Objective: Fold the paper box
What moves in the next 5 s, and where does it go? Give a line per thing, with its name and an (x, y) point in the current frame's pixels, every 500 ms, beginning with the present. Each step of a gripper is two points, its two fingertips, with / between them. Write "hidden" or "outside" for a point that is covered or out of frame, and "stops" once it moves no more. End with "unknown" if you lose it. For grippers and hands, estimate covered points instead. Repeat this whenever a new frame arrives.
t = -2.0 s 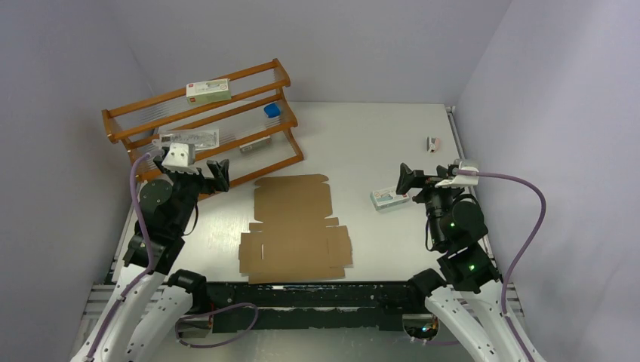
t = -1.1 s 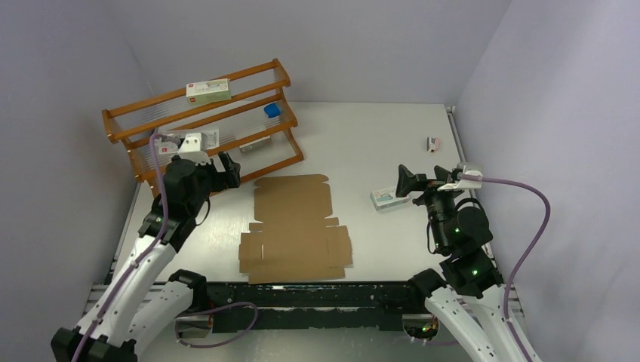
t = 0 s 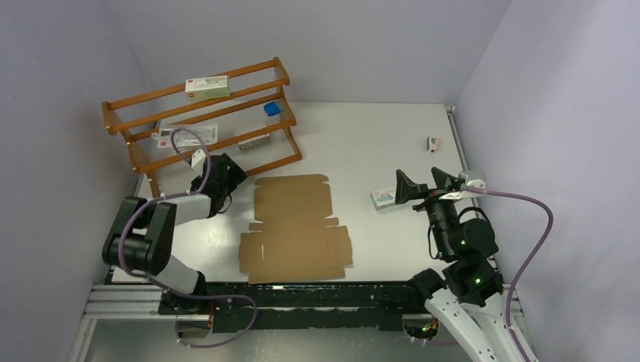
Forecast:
brown cardboard box blank: (295, 232) (295, 232) (295, 232) (295, 232) (295, 232) (295, 232) (295, 232) (293, 227) (287, 212) (284, 196) (284, 187)
wooden shelf rack: (204, 128) (202, 102) (200, 94) stops
pale green carton: (207, 88) (206, 63) (204, 53) (202, 49) stops
small blue block: (271, 108) (268, 90) (265, 81) (264, 78) stops
flat white blister pack: (186, 136) (185, 109) (184, 99) (182, 96) stops
small grey-white carton: (254, 142) (251, 119) (249, 111) stops
robot's left gripper: (222, 187)/(241, 171) (225, 159)/(246, 146) (232, 146)/(253, 137) (240, 158)/(264, 151) (244, 204)/(270, 200) (249, 226)/(275, 222) (253, 223)/(279, 220) (253, 201)/(280, 202) (246, 186)/(275, 190) (233, 166)/(260, 168) (236, 188)/(261, 189)
robot's right gripper: (399, 169)/(432, 166) (398, 169)/(432, 166) (396, 169)/(429, 166) (385, 171)/(417, 166) (349, 190)/(375, 182) (339, 220)/(360, 217) (343, 232)/(355, 232) (345, 237)/(347, 237) (334, 197)/(335, 197) (329, 168)/(338, 167) (336, 191)/(355, 191)

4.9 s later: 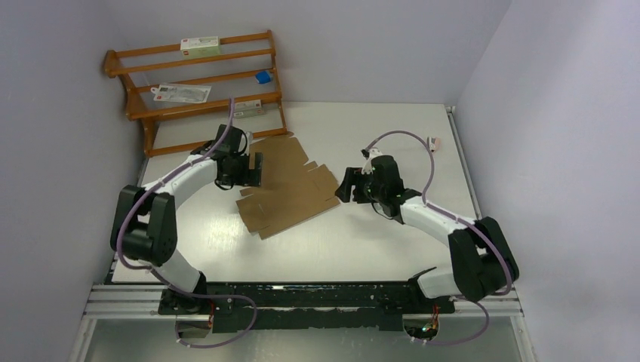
brown cardboard box blank: (283, 186) (289, 189) (295, 193) (295, 197) (295, 197) (295, 197) (301, 202) (302, 206) stops
robot's left gripper: (234, 184)/(260, 185) (239, 195)/(264, 196) (268, 227)/(291, 229) (271, 187)/(297, 191) (242, 169)/(266, 169) (245, 178)/(268, 178) (244, 212)/(267, 210) (258, 242)/(280, 240) (255, 192)/(281, 193) (267, 175)/(290, 176) (268, 186)/(290, 186)
robot's right gripper: (336, 192)/(353, 192) (339, 193)/(361, 191) (343, 195)/(365, 193) (343, 198)/(365, 199) (339, 198)/(362, 200) (336, 196)/(358, 199) (325, 182)/(347, 183) (311, 164)/(333, 162) (338, 184)/(364, 186) (353, 209)/(378, 215) (344, 208)/(368, 214)

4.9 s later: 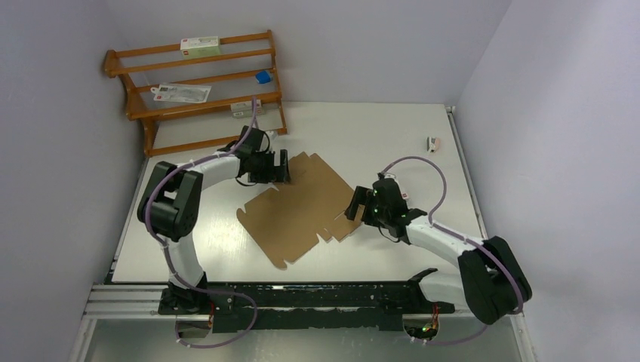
brown cardboard box blank: (302, 207) (299, 217) (295, 218) stops
white and teal carton: (390, 198) (390, 198) (390, 198) (400, 199) (405, 200) (409, 200) (411, 199) (412, 199) (412, 199) hidden hidden
robot's left gripper: (269, 182)/(292, 182) (259, 212)/(282, 211) (251, 217)/(275, 215) (231, 187)/(257, 184) (230, 173)/(254, 169) (236, 182)/(254, 178) (245, 186)/(252, 184) (254, 188)/(254, 188) (258, 178)/(259, 178) (260, 174)/(260, 174) (260, 173)/(261, 173)
robot's right gripper: (346, 211)/(370, 218) (333, 191)/(356, 196) (318, 170)/(341, 171) (348, 186)/(372, 190) (361, 184)/(385, 190) (331, 168)/(353, 168) (318, 164)/(338, 160) (314, 162)/(331, 154) (306, 168)/(316, 157) (301, 175)/(307, 167) (302, 177)/(304, 173)

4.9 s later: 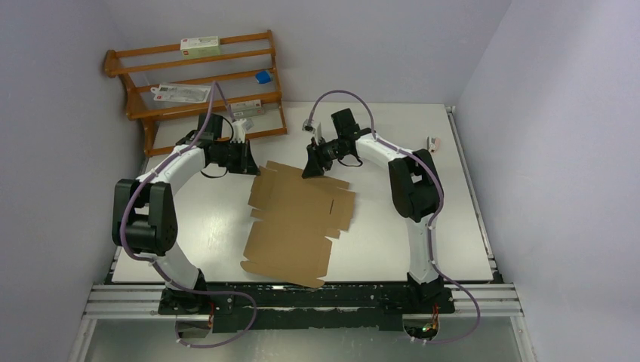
robot's left gripper: (260, 173)/(261, 173) (260, 174)/(261, 174) (250, 179)/(256, 179) (242, 173)/(256, 171) (256, 158)/(271, 157) (269, 161)/(282, 159) (274, 169)/(285, 168) (278, 174)/(291, 173) (261, 182)/(280, 181) (248, 202)/(268, 198) (254, 207)/(271, 203)

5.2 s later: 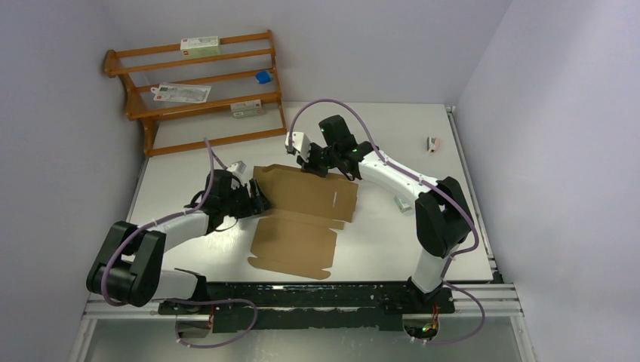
brown cardboard box blank: (300, 219) (300, 218) (303, 218) (306, 218) (309, 218) (311, 220) (310, 220) (308, 215) (304, 207) (306, 201) (306, 200)
robot's left gripper: (256, 209)/(272, 205) (264, 206)/(277, 205) (270, 210)/(282, 208) (247, 187)/(266, 184) (236, 174)/(253, 170) (253, 177)/(264, 179) (258, 178)/(265, 180) (261, 178)/(262, 179) (259, 170)/(259, 171) stops
robot's right gripper: (301, 170)/(301, 170) (302, 169)/(302, 169) (300, 169)/(300, 169) (302, 166)/(302, 165) (306, 173)/(306, 173) (308, 176)/(308, 176) (306, 176)/(306, 175) (302, 173)/(302, 172) (307, 167)/(307, 164) (319, 166)/(321, 148) (322, 155)/(323, 137)

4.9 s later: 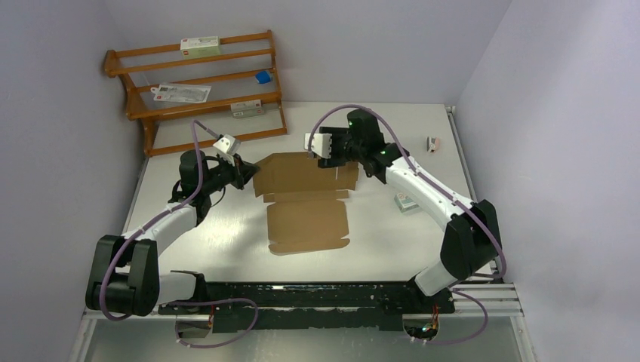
brown cardboard box blank: (306, 200) (306, 200) (307, 203) (306, 209) (308, 214) stops
robot's left gripper: (258, 167)/(259, 168) (259, 168)/(259, 168) (259, 169)/(260, 169) (266, 175)/(267, 175) (272, 179)/(273, 180) (280, 182)/(281, 183) (276, 183)/(277, 184) (275, 175)/(276, 176) (276, 182)/(278, 182) (262, 169)/(279, 175) (233, 164)/(250, 165)
robot's right gripper: (323, 154)/(324, 136) (319, 158)/(319, 148) (319, 157)/(319, 156) (322, 169)/(322, 169) (322, 172)/(322, 172) (323, 181)/(323, 181) (319, 188)/(319, 188) (316, 180)/(316, 180) (319, 185)/(319, 185) stops

